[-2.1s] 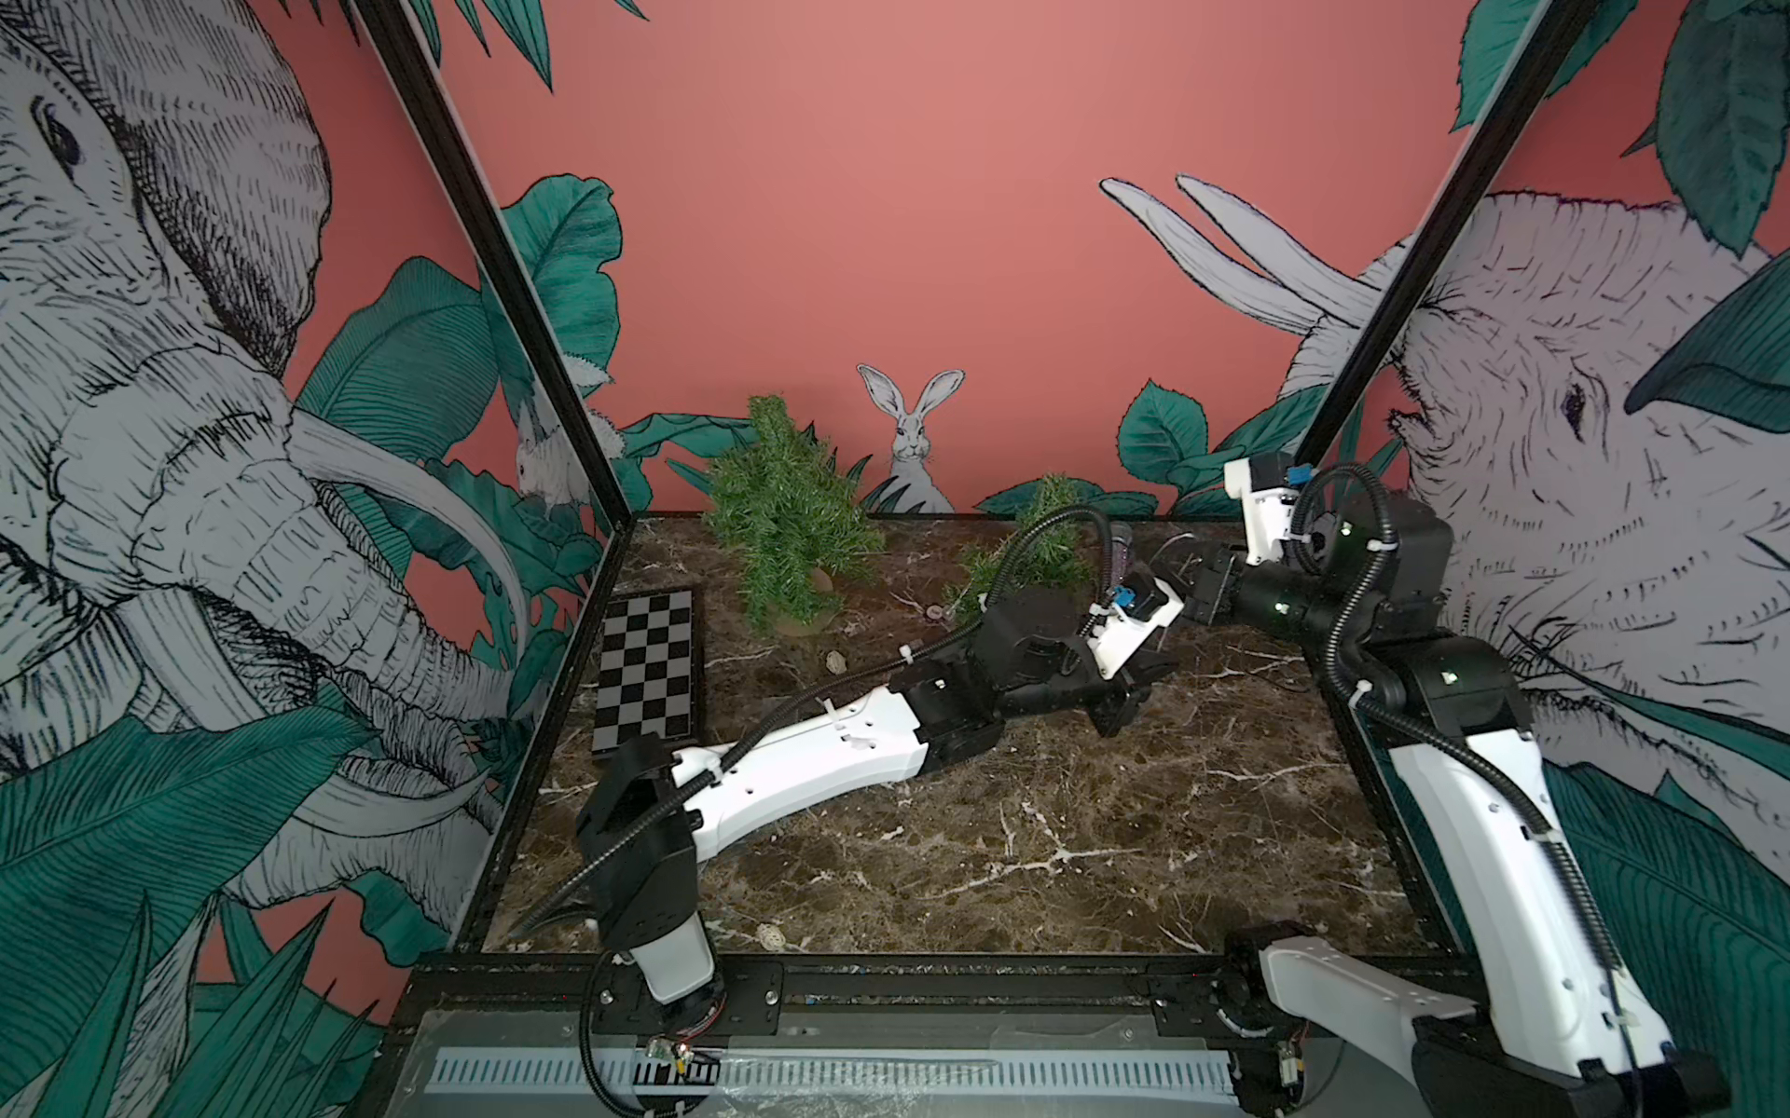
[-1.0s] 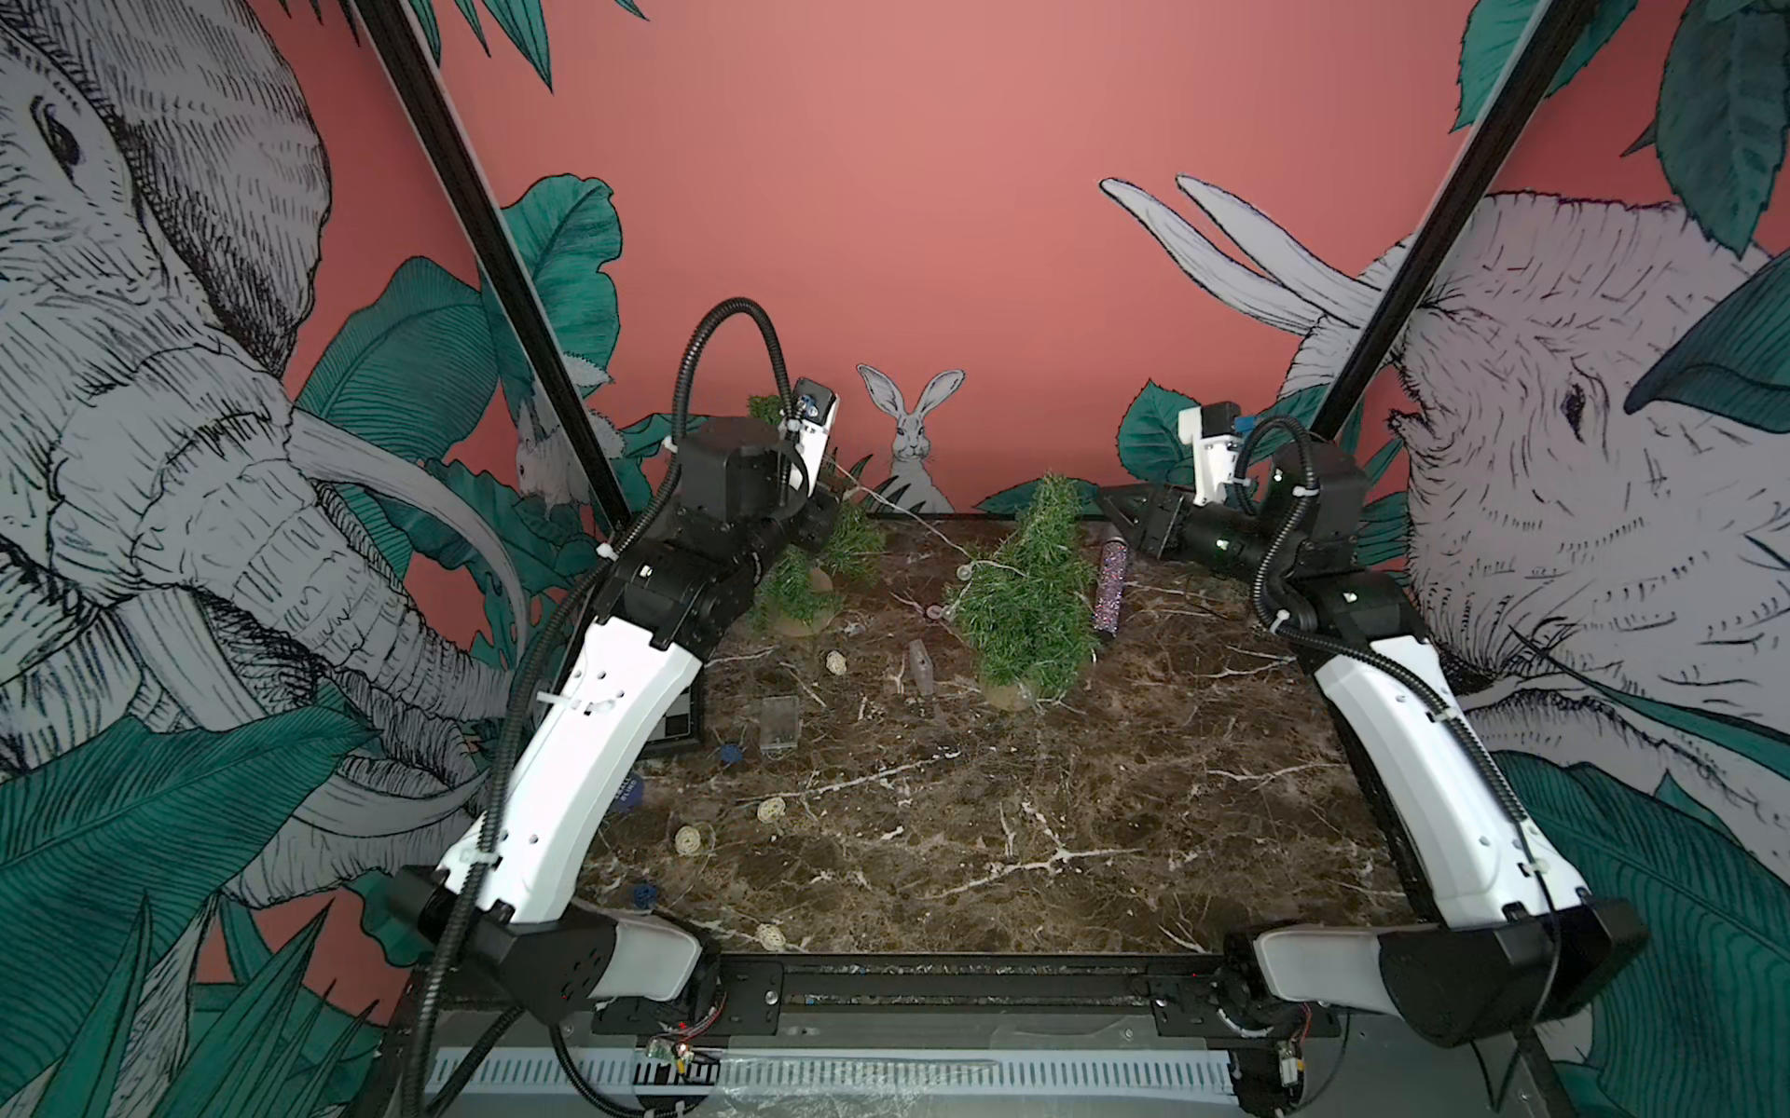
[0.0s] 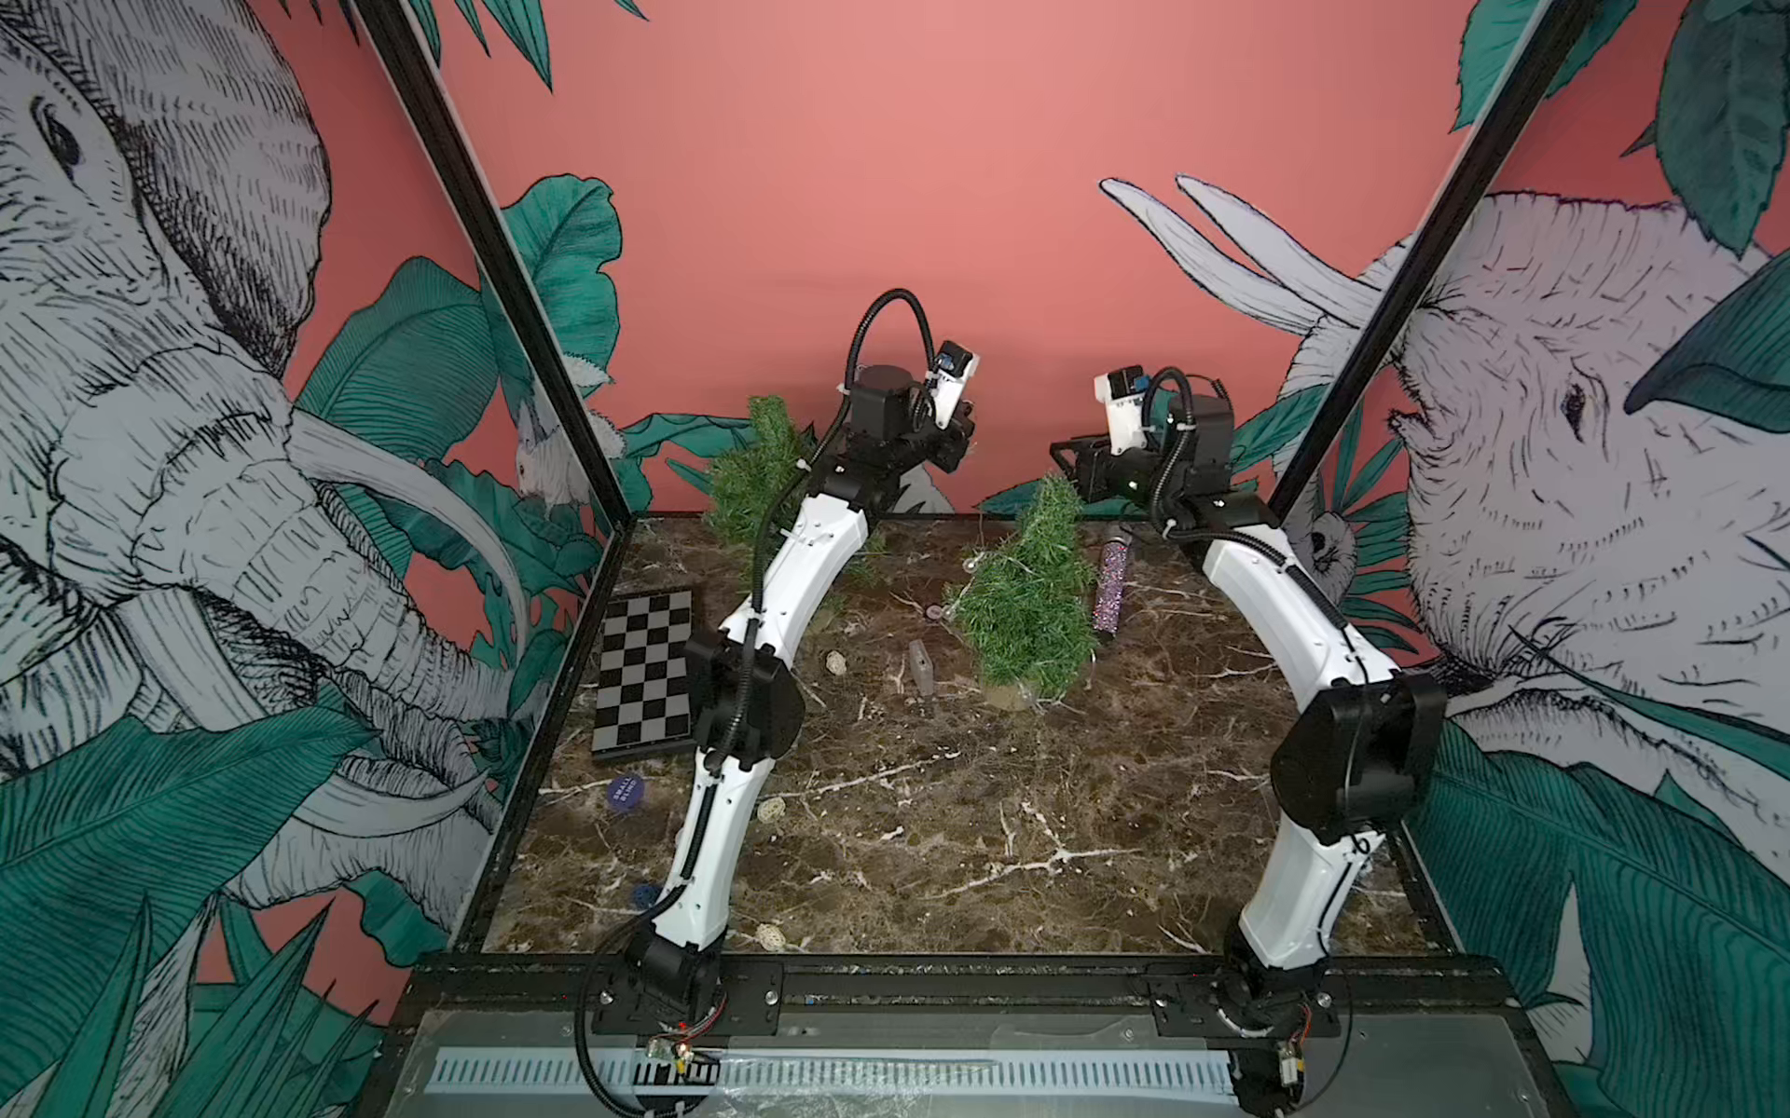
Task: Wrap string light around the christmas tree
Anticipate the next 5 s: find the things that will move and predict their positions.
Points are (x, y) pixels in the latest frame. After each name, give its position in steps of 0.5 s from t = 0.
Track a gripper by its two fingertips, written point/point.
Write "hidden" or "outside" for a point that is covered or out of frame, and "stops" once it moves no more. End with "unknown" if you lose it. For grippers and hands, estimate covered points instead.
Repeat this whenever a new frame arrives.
left gripper: (973, 425)/(968, 436) (1010, 412)/(1005, 426) (1037, 417)/(1032, 429) (1041, 423)/(1040, 432) (1023, 427)/(1031, 433) (989, 451)/(997, 458) (978, 516)/(983, 526) (956, 576)/(955, 591) (927, 624)/(919, 646) (940, 632)/(928, 658) (931, 619)/(920, 641)
right gripper: (1049, 447)/(1057, 461) (1022, 452)/(1045, 439) (1032, 449)/(1051, 434) (1056, 443)/(1065, 438) (1079, 440)/(1088, 436) (1096, 443)/(1108, 437) (1110, 498)/(1122, 492) (1116, 550)/(1125, 553) (1115, 584)/(1121, 601) (1109, 593)/(1114, 609) (1106, 601)/(1112, 618)

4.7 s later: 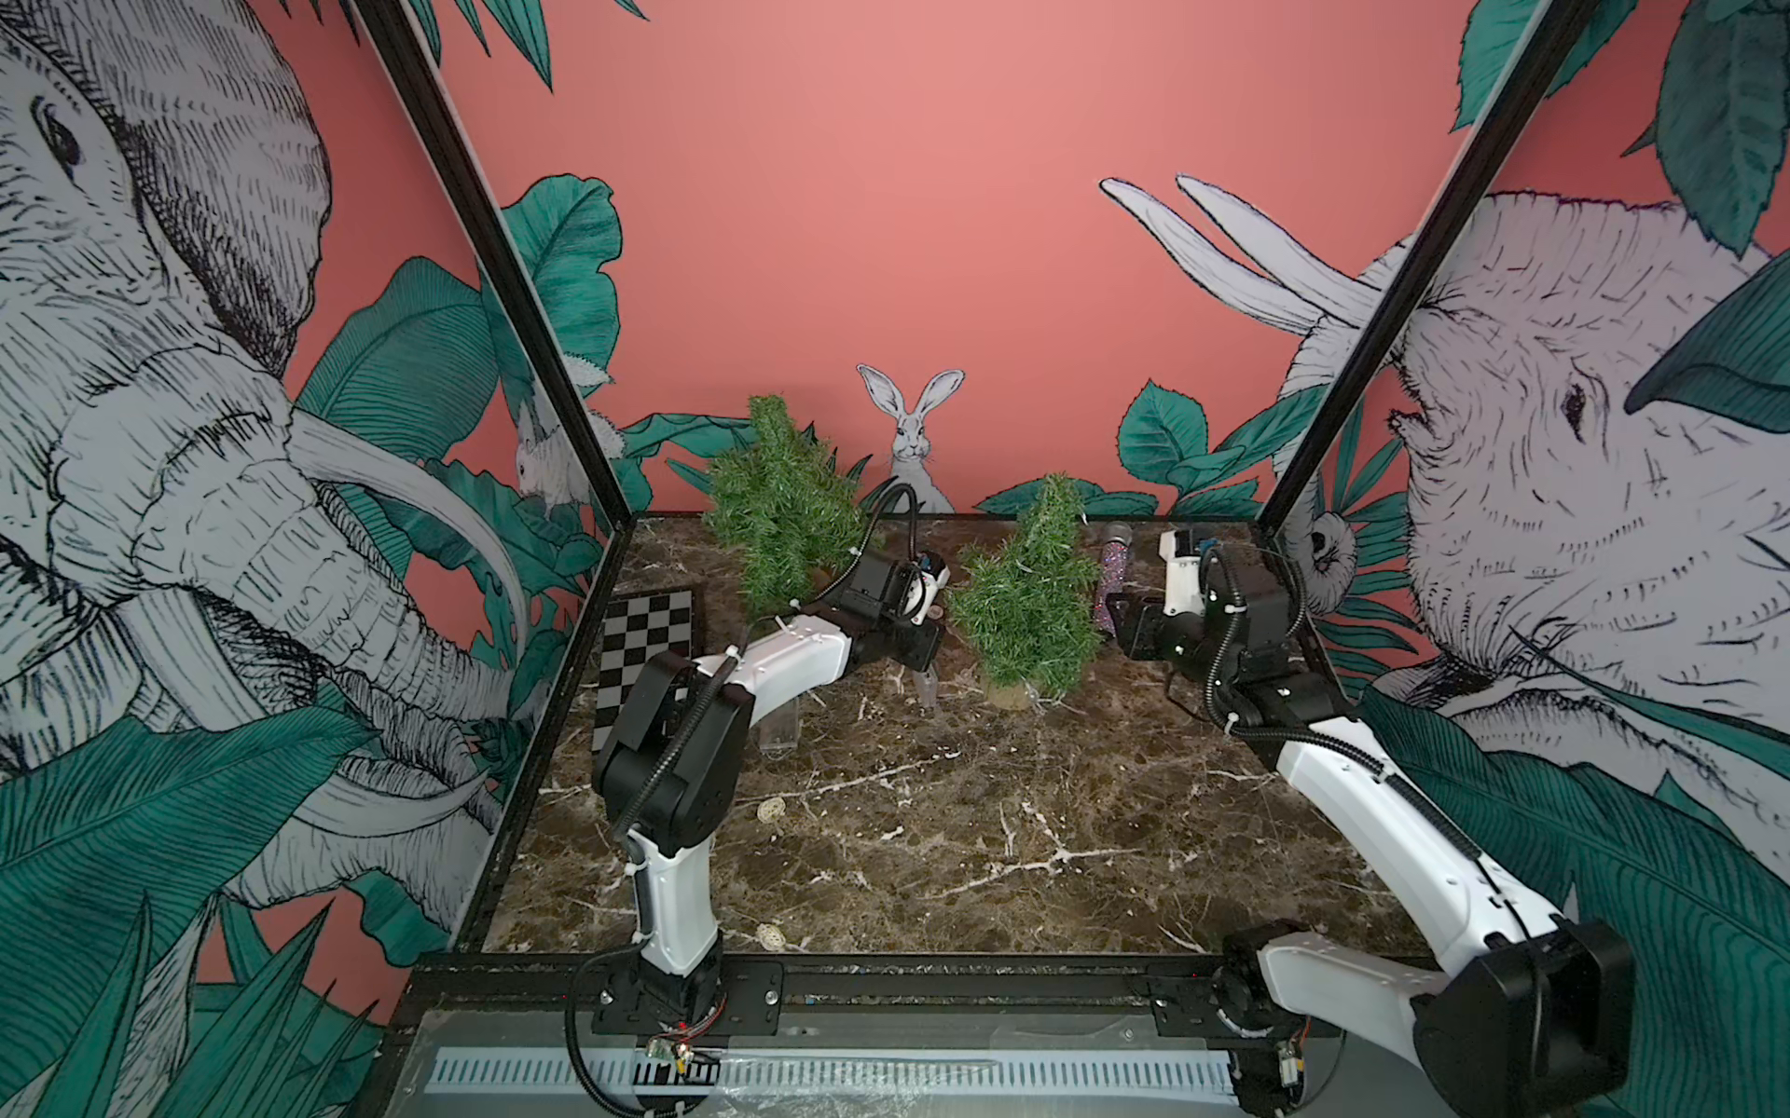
small green christmas tree: (1029, 595) (1029, 595) (1029, 595) (1029, 595) (1029, 595) (1029, 597) (1027, 604) (1030, 605) (1037, 607) (1061, 607) (1066, 607)
wire string light with clear battery box: (923, 674) (916, 655) (946, 662) (949, 719) (958, 721) (968, 710) stops
left gripper: (943, 634)/(929, 662) (924, 609)/(915, 627) (951, 604)/(943, 620) (964, 662)/(953, 681) (951, 669)/(940, 690) (941, 662)/(929, 684) (959, 658)/(948, 680) (976, 645)/(967, 667) (994, 636)/(984, 658) (1012, 644)/(999, 664) (988, 675)/(974, 699)
right gripper: (1108, 598)/(1113, 615) (1105, 603)/(1111, 620) (1102, 604)/(1108, 620) (1097, 606)/(1103, 623) (1095, 616)/(1102, 634) (1077, 610)/(1086, 632) (1006, 542)/(1020, 575) (1024, 564)/(1038, 589) (1047, 583)/(1060, 603) (1095, 591)/(1104, 611) (1112, 584)/(1118, 608)

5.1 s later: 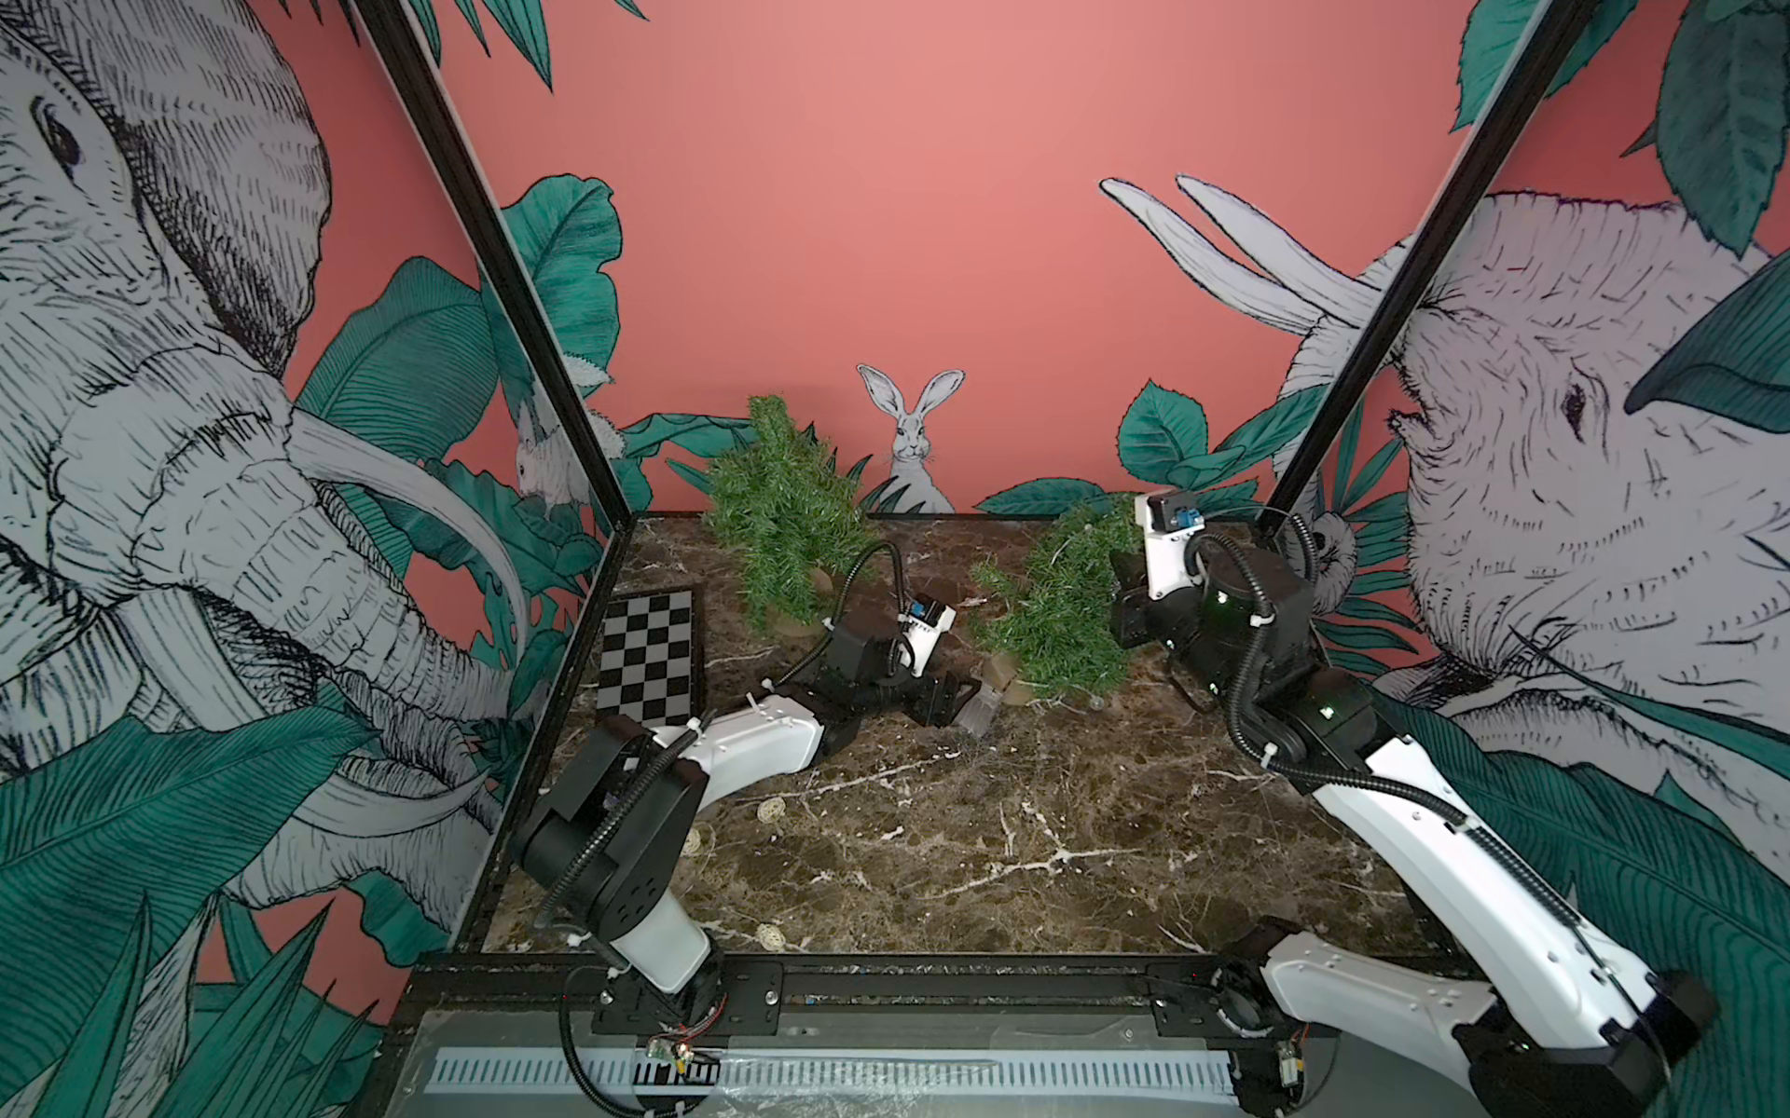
small green christmas tree: (1066, 607) (1066, 607) (1087, 611) (1145, 627) (1181, 631) (1186, 639) (1172, 651) (1175, 654) (1180, 646) stops
wire string light with clear battery box: (979, 713) (987, 713) (1013, 714) (1077, 730) (1131, 754) (1119, 757) (1105, 749) stops
left gripper: (982, 682)/(968, 707) (1004, 679)/(990, 702) (1040, 692)/(1026, 710) (1102, 700)/(1088, 720) (1147, 711)/(1133, 733) (1138, 742)/(1124, 759) (1088, 693)/(1077, 710) (1074, 685)/(1063, 699) (1063, 674)/(1052, 690) (944, 676)/(937, 699) (825, 679)/(822, 707)
right gripper: (1113, 581)/(1119, 607) (1113, 581)/(1119, 607) (1126, 586)/(1132, 610) (1164, 604)/(1172, 624) (1191, 607)/(1199, 626) (1199, 609)/(1207, 628) (1180, 579)/(1191, 632) (1166, 598)/(1189, 651) (1208, 565)/(1231, 620) (1054, 608)/(1075, 650) (901, 651)/(920, 679)

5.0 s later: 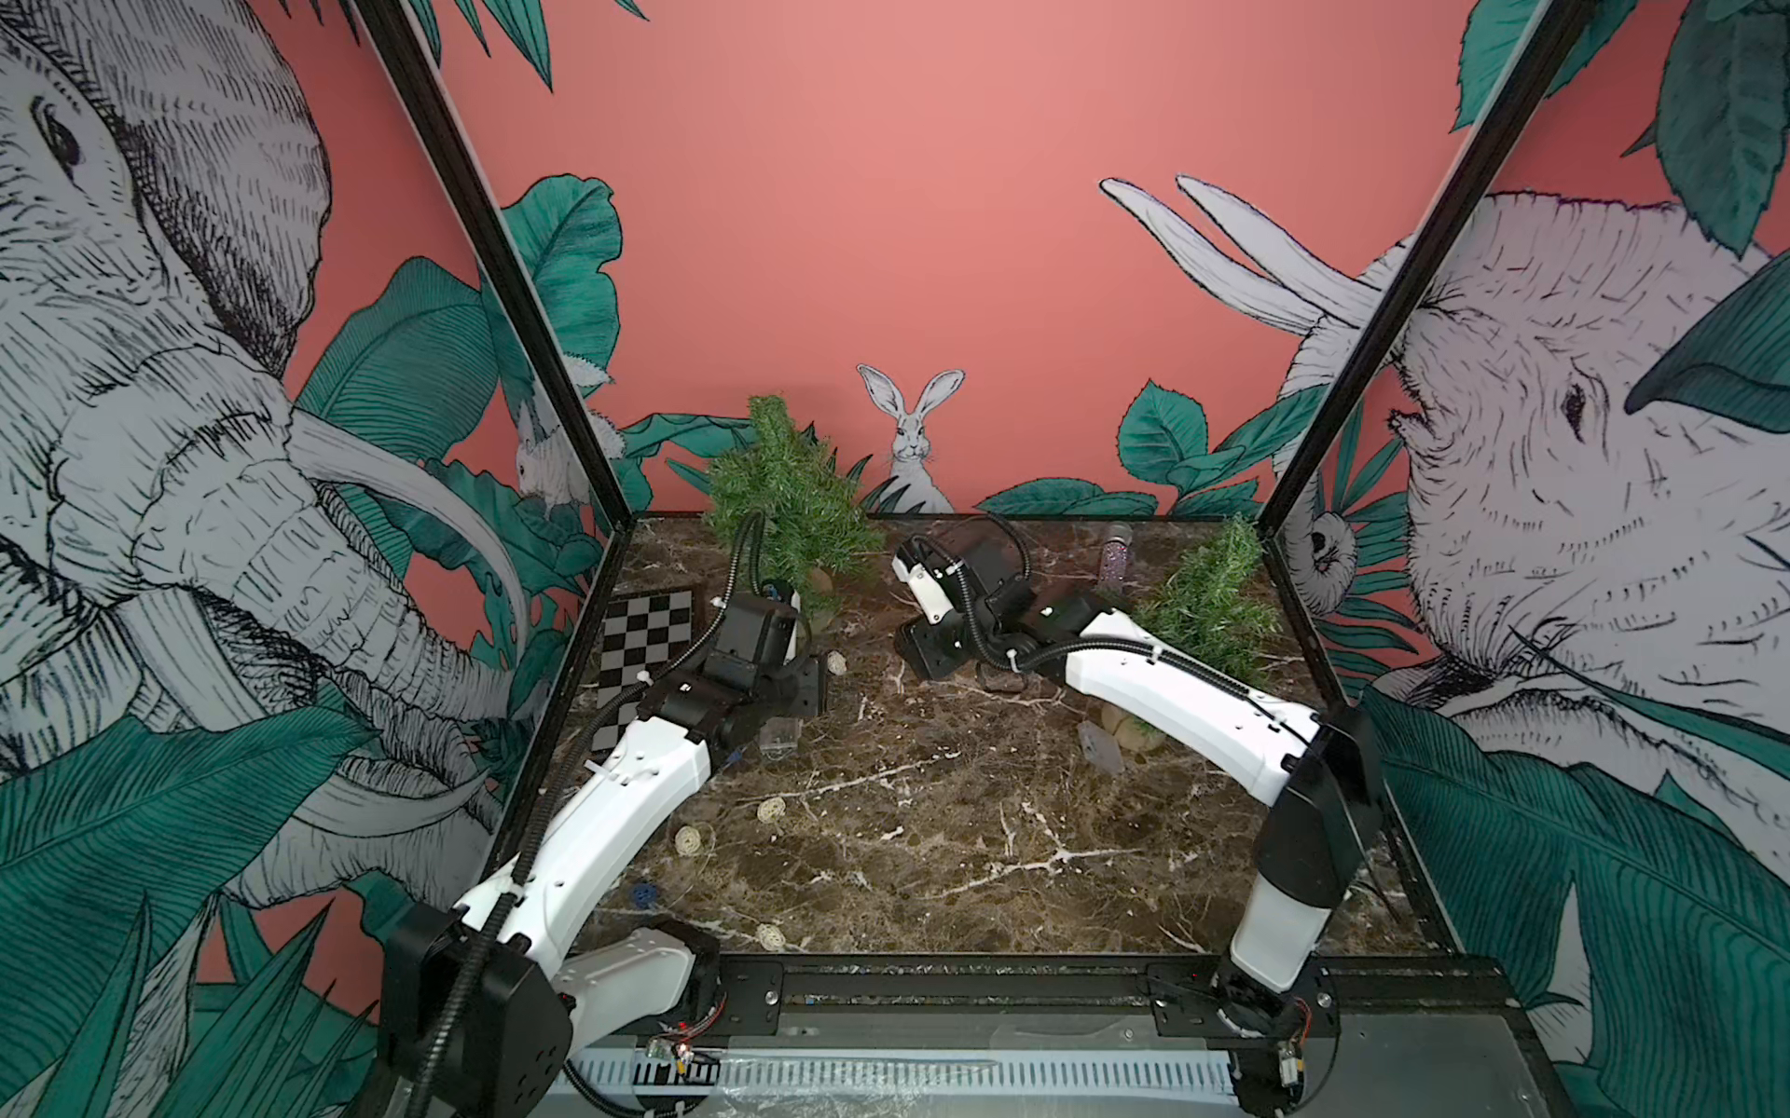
string light with blue and cream balls: (744, 788) (744, 788) (744, 788) (744, 788) (751, 785) (758, 784) (761, 785) (761, 787) (770, 798) (811, 829) (830, 841)
left gripper: (825, 679)/(822, 707) (783, 705)/(783, 731) (783, 711)/(779, 735) (786, 716)/(778, 738) (806, 703)/(799, 725) (822, 702)/(816, 726) (827, 711)/(821, 736) (824, 715)/(818, 740) (837, 738)/(831, 765) (876, 795)/(867, 821) (880, 780)/(869, 804)
right gripper: (901, 651)/(920, 679) (869, 693)/(886, 721) (847, 677)/(864, 700) (825, 657)/(842, 674) (856, 668)/(873, 685) (875, 681)/(892, 696) (879, 691)/(896, 705) (883, 694)/(900, 708) (903, 708)/(920, 722) (955, 769)/(974, 788) (946, 759)/(965, 783)

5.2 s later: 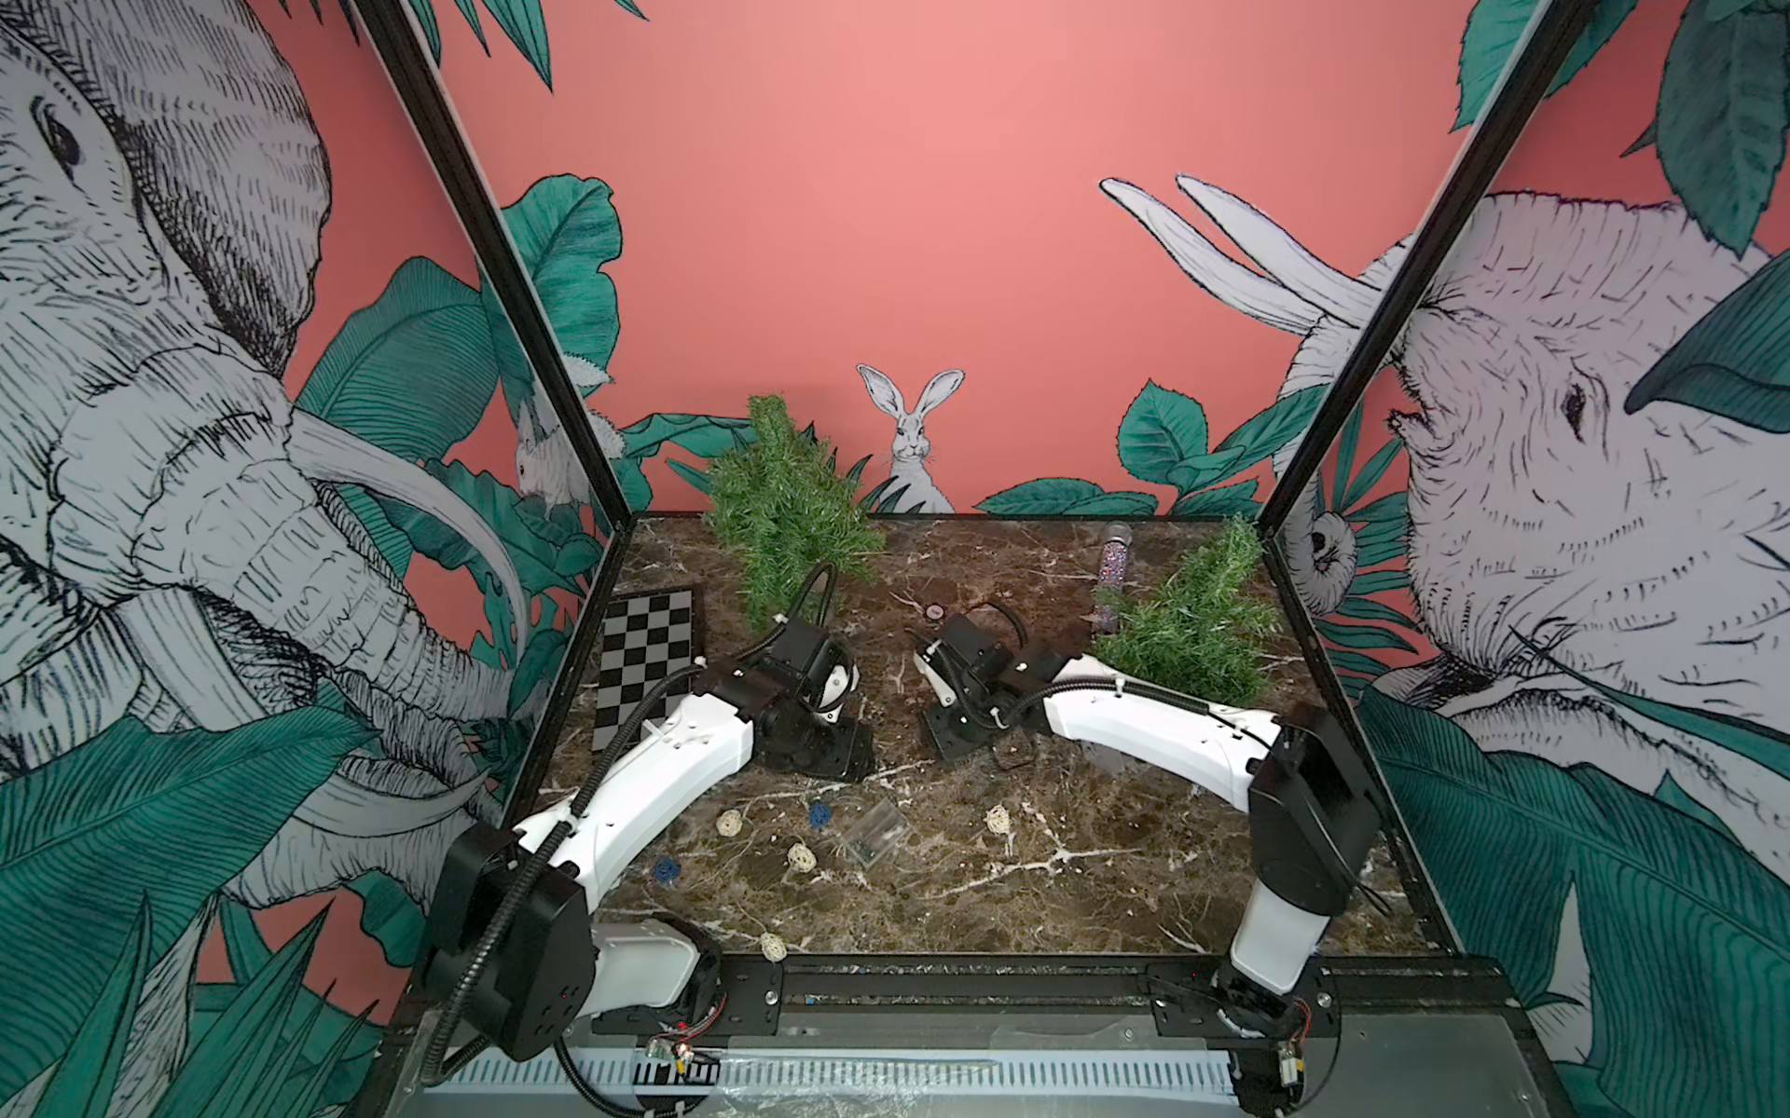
small green christmas tree: (786, 517) (787, 519) (790, 523) (794, 524) (808, 528) (821, 577) (831, 607) stops
left gripper: (873, 755)/(862, 777) (844, 665)/(834, 688) (824, 544)/(817, 566) (809, 449)/(804, 471) (814, 463)/(808, 485) (820, 511)/(815, 534) (834, 551)/(827, 579) (836, 555)/(825, 588) (809, 581)/(803, 614) (799, 618)/(792, 648) (794, 657)/(786, 682)
right gripper: (926, 735)/(945, 760) (885, 726)/(904, 750) (892, 734)/(910, 757) (898, 740)/(915, 762) (900, 732)/(916, 755) (905, 710)/(923, 732) (910, 716)/(929, 737) (921, 725)/(938, 745) (928, 731)/(944, 753) (940, 742)/(957, 763) (954, 755)/(971, 774)

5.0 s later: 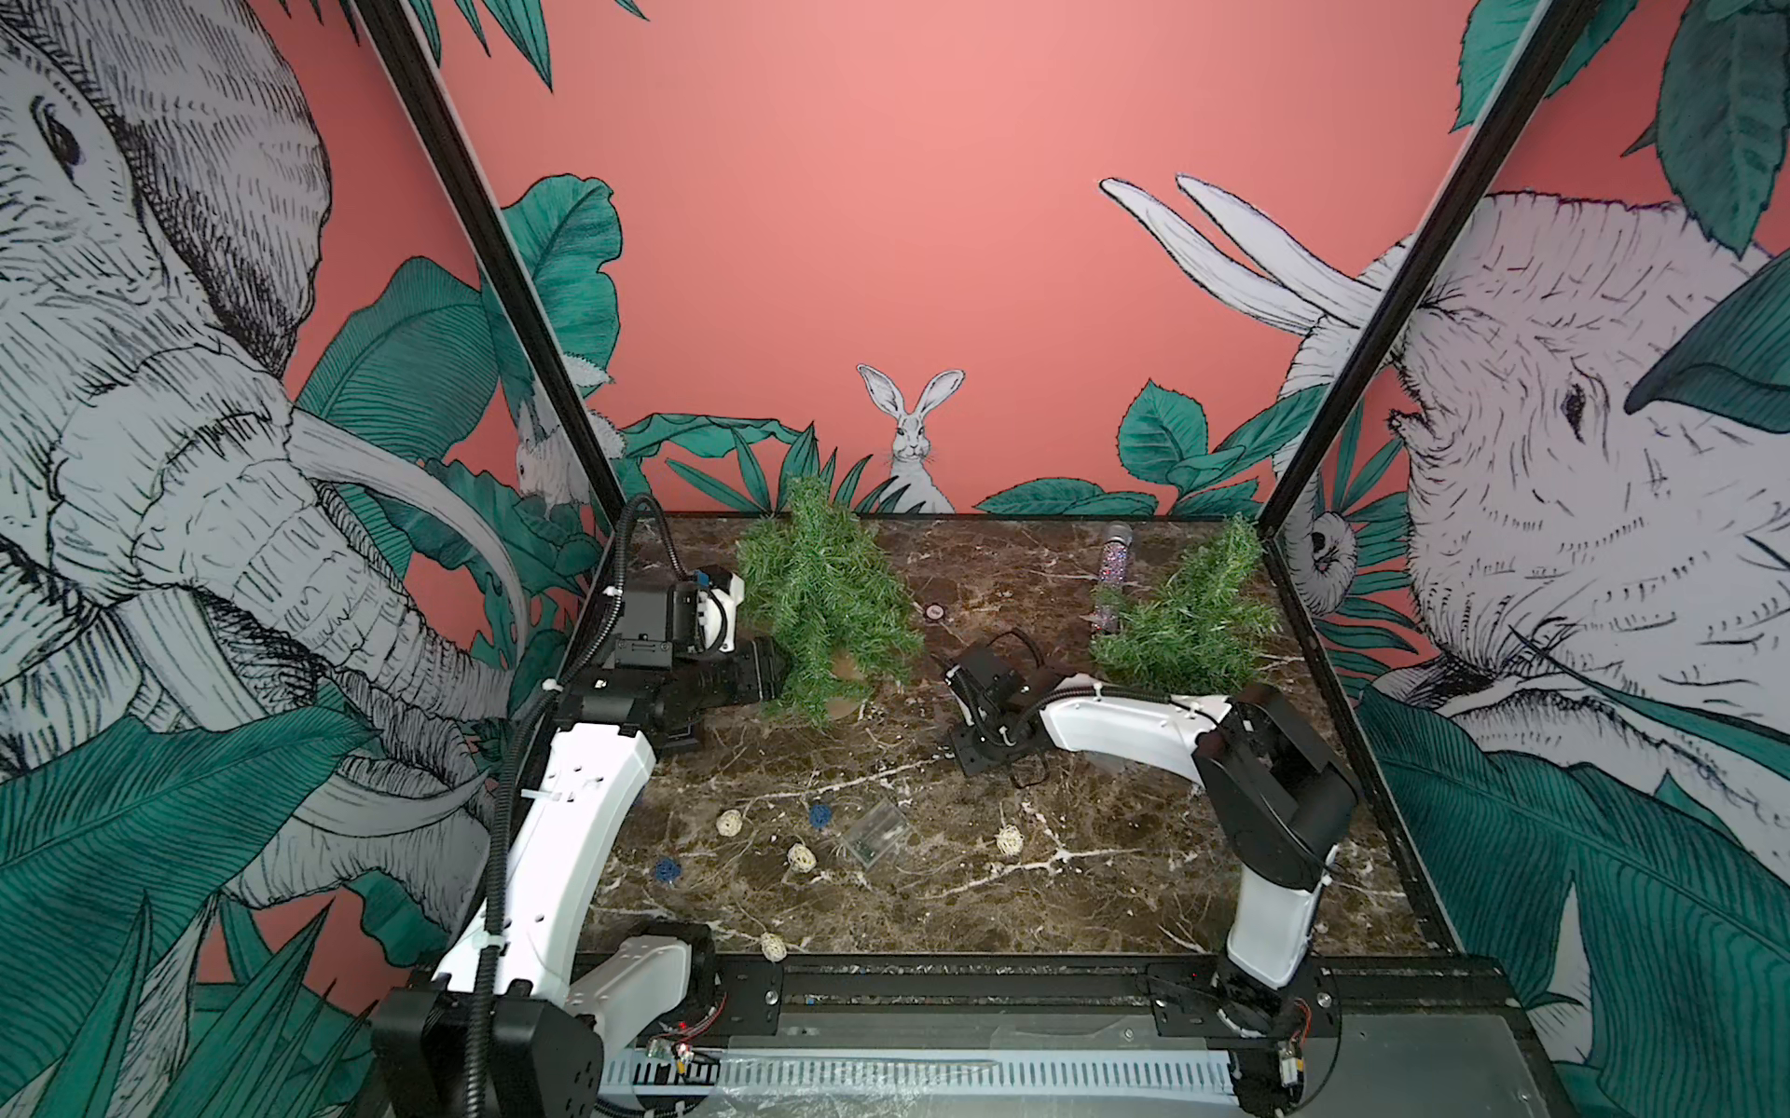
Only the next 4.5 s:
string light with blue and cream balls: (831, 841) (831, 841) (831, 841) (831, 841) (831, 841) (831, 841) (831, 841) (870, 830) stops
left gripper: (794, 657)/(786, 682) (797, 651)/(789, 676) (805, 646)/(797, 671) (825, 646)/(814, 668) (794, 662)/(786, 688) (780, 688)/(775, 713) (786, 699)/(780, 724) (825, 724)/(819, 749) (825, 771)/(819, 797) (824, 781)/(817, 804)
right gripper: (954, 755)/(971, 774) (943, 735)/(959, 757) (943, 738)/(959, 760) (954, 749)/(971, 771) (909, 771)/(929, 794) (811, 844)/(839, 866) (833, 852)/(864, 869) (892, 811)/(915, 830) stops

